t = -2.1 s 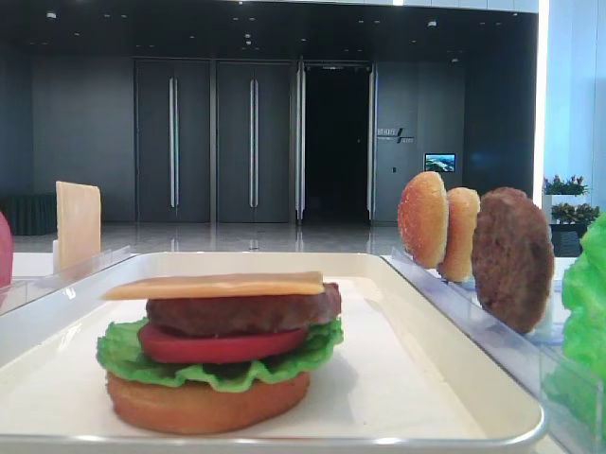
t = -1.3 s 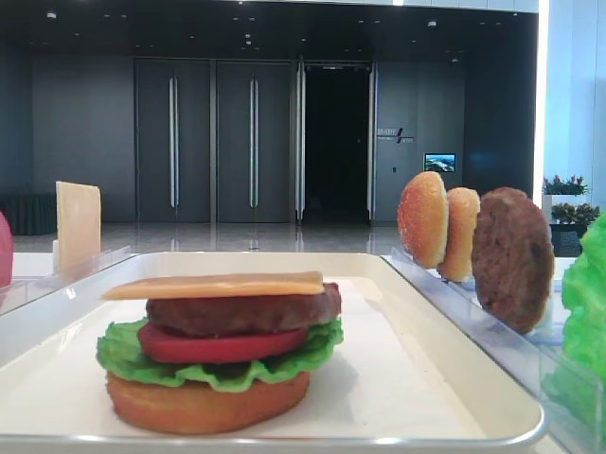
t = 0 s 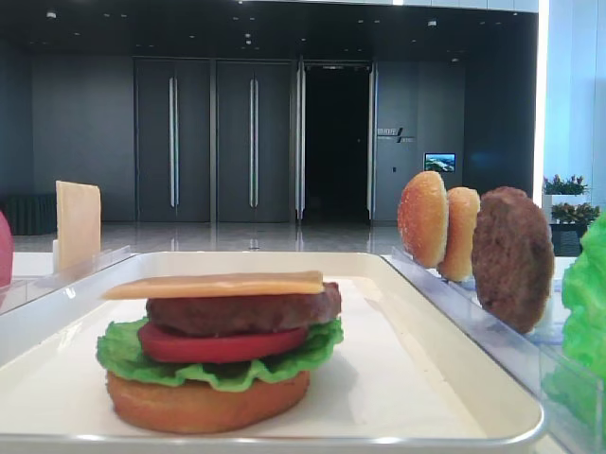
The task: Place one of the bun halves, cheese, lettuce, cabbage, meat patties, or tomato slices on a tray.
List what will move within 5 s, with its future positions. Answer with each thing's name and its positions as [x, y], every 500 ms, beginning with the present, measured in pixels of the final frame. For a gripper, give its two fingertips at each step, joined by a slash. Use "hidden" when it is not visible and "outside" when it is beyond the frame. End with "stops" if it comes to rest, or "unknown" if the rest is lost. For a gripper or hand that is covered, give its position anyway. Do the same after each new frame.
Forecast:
robot's right gripper: outside outside [576, 67]/outside [547, 70]/[603, 76] [428, 84]/[479, 95] [393, 119]/[447, 130] [381, 128]/[434, 139] [389, 157]/[442, 163] [390, 169]/[442, 174] [386, 191]/[438, 197] [403, 194]/[425, 197]

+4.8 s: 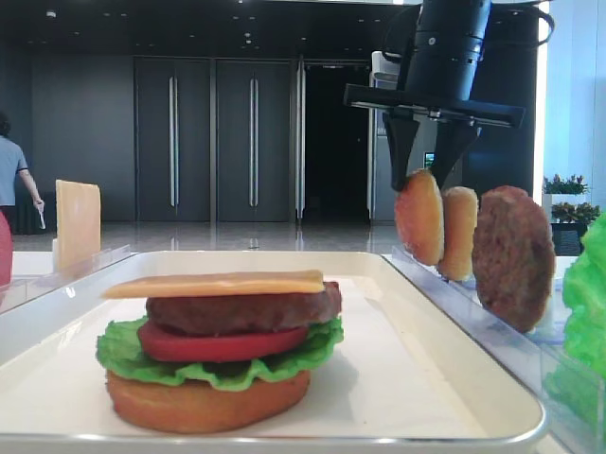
sesame bun top: [419, 218] [410, 202] [390, 173] [381, 129] [379, 89] [332, 43] [291, 48] [258, 79] [226, 112] [203, 155] [202, 193]
robot's right gripper: [400, 194]/[429, 197] [400, 193]/[422, 195] [372, 142]/[393, 148] [365, 98]/[387, 106] [372, 54]/[395, 67] outside/[362, 13] outside/[317, 7] [292, 48]/[317, 85] [260, 90]/[284, 128] [214, 97]/[239, 137] [213, 132]/[238, 171]

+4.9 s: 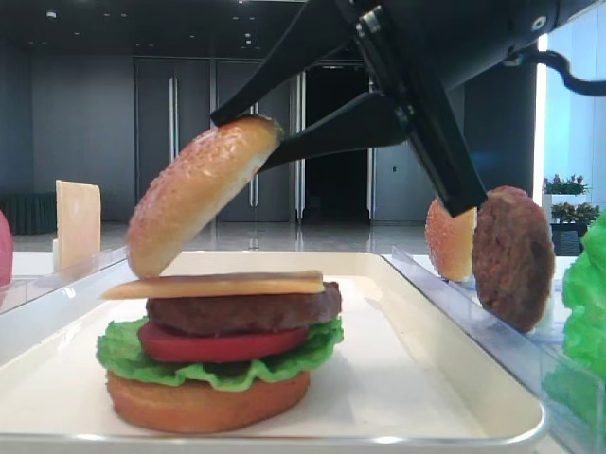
sesame bun top: [202, 193] [202, 194] [203, 196] [204, 198] [206, 200] [211, 207] [221, 217] [231, 227] [238, 237] [243, 249] [243, 249]
robot's right gripper: [213, 131]/[237, 170] [213, 134]/[238, 172] [214, 134]/[239, 172] [214, 135]/[240, 174] [214, 135]/[245, 181] [214, 136]/[256, 196] [206, 127]/[266, 213] [204, 132]/[282, 233] [229, 138]/[311, 231] [247, 141]/[332, 229] [283, 40]/[368, 127]

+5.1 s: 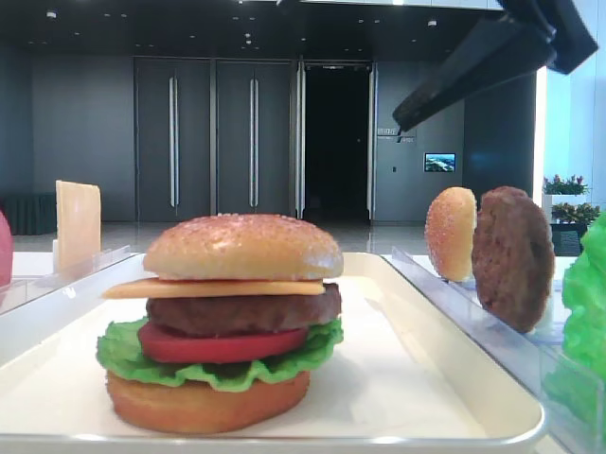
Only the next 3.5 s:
robot's right gripper: [293, 29]/[378, 113] [380, 2]/[461, 60] [536, 19]/outside outside outside outside outside outside

